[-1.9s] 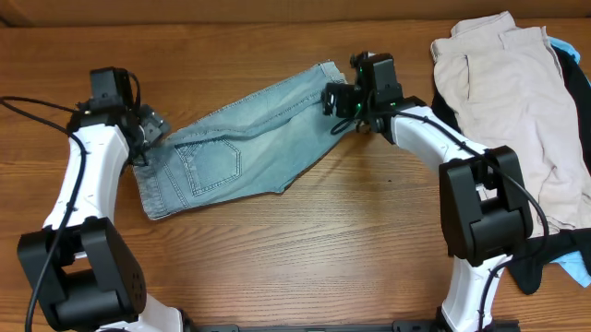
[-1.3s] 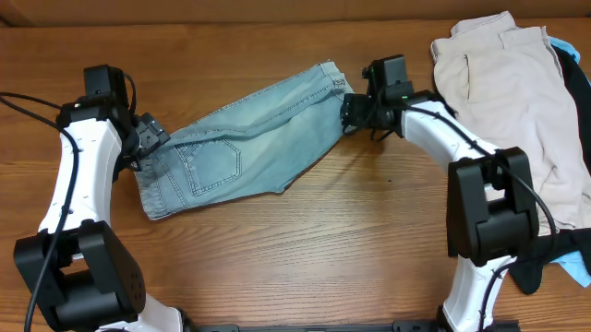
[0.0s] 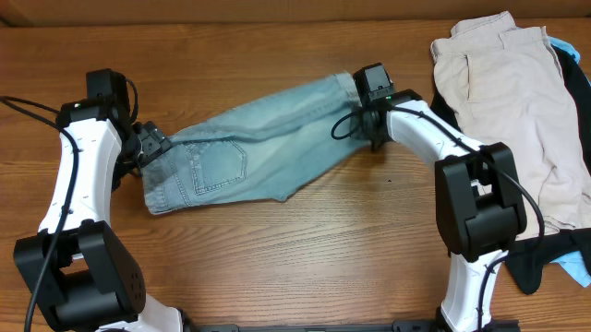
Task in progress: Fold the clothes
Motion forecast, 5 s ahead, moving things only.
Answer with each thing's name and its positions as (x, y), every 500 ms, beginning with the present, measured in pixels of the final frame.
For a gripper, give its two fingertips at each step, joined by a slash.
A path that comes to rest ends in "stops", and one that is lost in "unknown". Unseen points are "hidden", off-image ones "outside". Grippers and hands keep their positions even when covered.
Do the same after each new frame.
light blue denim shorts: (256, 148) (292, 162) (292, 162) (292, 162) (292, 162) (292, 162) (292, 162) (292, 162) (292, 162) (292, 162) (279, 164)
robot's left gripper: (121, 181)/(159, 153) (121, 183)/(160, 156) (122, 184)/(161, 156) (123, 183)/(162, 156) (123, 181)/(162, 153) (126, 185)/(169, 164) (141, 182)/(184, 166) (147, 171)/(189, 158) (151, 169)/(188, 159) (167, 170)/(201, 163) (173, 171)/(206, 165)
robot's right gripper: (370, 135)/(376, 136) (399, 174)/(409, 176) (336, 157)/(351, 156) (303, 175)/(315, 172) (313, 112)/(326, 111) (324, 103)/(356, 99) (371, 125)/(406, 125) (383, 150)/(403, 153) (390, 152)/(393, 152) stops

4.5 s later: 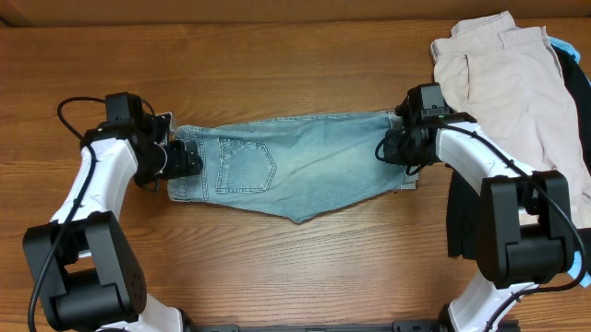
light blue denim shorts: (292, 162) (279, 164) (266, 165) (258, 164) (266, 155) (280, 159) (289, 162) (298, 165) (302, 166) (310, 162) (311, 162)
robot's left gripper: (167, 170)/(201, 163) (173, 171)/(206, 165) (190, 170)/(191, 170) (139, 131)/(141, 130) (214, 114)/(216, 114) (285, 125)/(289, 126) (308, 140)/(349, 152) (283, 124)/(327, 139) (284, 137)/(290, 138) (330, 166)/(345, 176) (317, 169)/(340, 189)
robot's right gripper: (390, 155)/(393, 155) (390, 156)/(393, 156) (391, 158)/(393, 158) (382, 162)/(383, 162) (367, 163)/(367, 163) (365, 157)/(365, 157) (401, 127)/(401, 127) (415, 127)/(416, 127) (415, 127)/(417, 127) (416, 127)/(418, 128) (414, 127)/(421, 130)

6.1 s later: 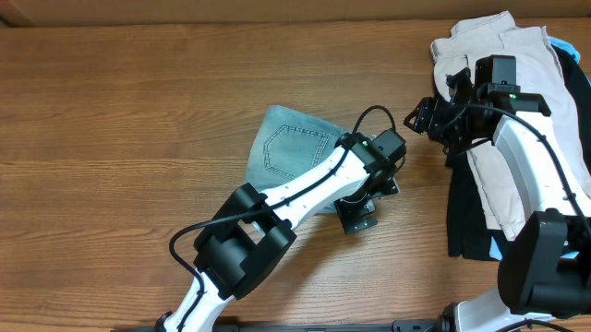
light blue denim shorts: (309, 164) (278, 152) (194, 127) (123, 109) (117, 111) (115, 105) (114, 95) (109, 80) (106, 76) (98, 80) (96, 81)
robot's left gripper: (336, 187)/(352, 226) (315, 181)/(320, 188) (223, 116)/(229, 117) (119, 76)/(158, 66) (103, 95)/(151, 93) (124, 140)/(165, 138) (121, 128)/(161, 124) (118, 106)/(157, 100) (111, 106)/(145, 89) (101, 110)/(132, 91) (86, 68)/(127, 67)

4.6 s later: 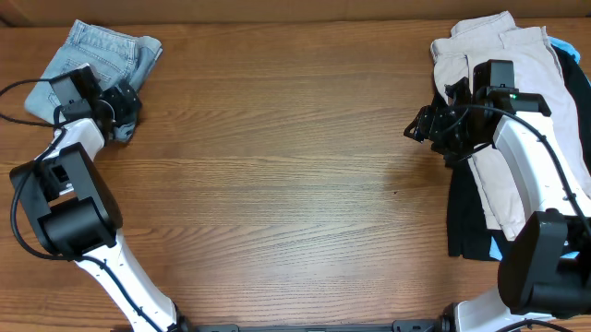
light blue denim shorts: (96, 81) (96, 81) (96, 82) (92, 83) (67, 93) (61, 95) (61, 94) (66, 92) (89, 85) (112, 78) (124, 77)
robot's left gripper: (101, 110)/(134, 92) (86, 57)/(128, 60) (107, 77)/(144, 83) (96, 90)/(134, 84) (69, 103)/(105, 88) (58, 100)/(98, 84) (31, 118)/(74, 103) (46, 122)/(87, 110) (58, 99)/(100, 93) (110, 77)/(151, 78) (115, 103)/(152, 92)

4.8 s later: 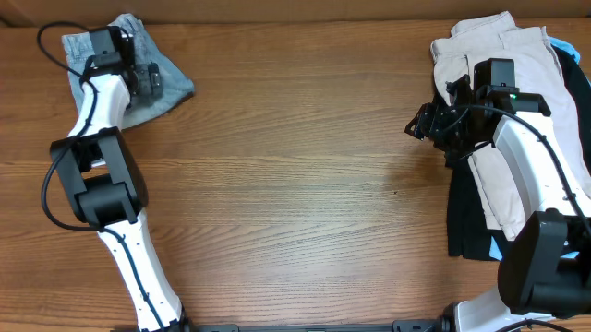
light blue denim shorts: (126, 74) (116, 77) (94, 69) stops
robot's left gripper: (115, 91)/(155, 86) (104, 101)/(142, 94) (76, 79)/(117, 83) (76, 91)/(119, 87) (83, 53)/(135, 46) (90, 57)/(140, 49) stops
robot's right gripper: (407, 130)/(434, 143) (407, 130)/(434, 143) (407, 130)/(434, 142) (404, 120)/(440, 135) (450, 59)/(499, 73) (466, 122)/(522, 133) (472, 101)/(530, 109) (443, 147)/(494, 143) (417, 184)/(462, 177) (415, 190)/(459, 185) (415, 190)/(459, 185)

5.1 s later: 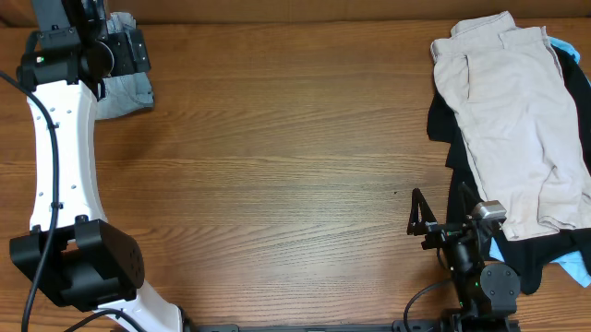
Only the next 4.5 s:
robot's left gripper: (90, 58)/(141, 49) (39, 32)/(106, 22) (15, 105)/(95, 90) (86, 173)/(150, 162) (135, 190)/(185, 182) (145, 200)/(192, 192) stops

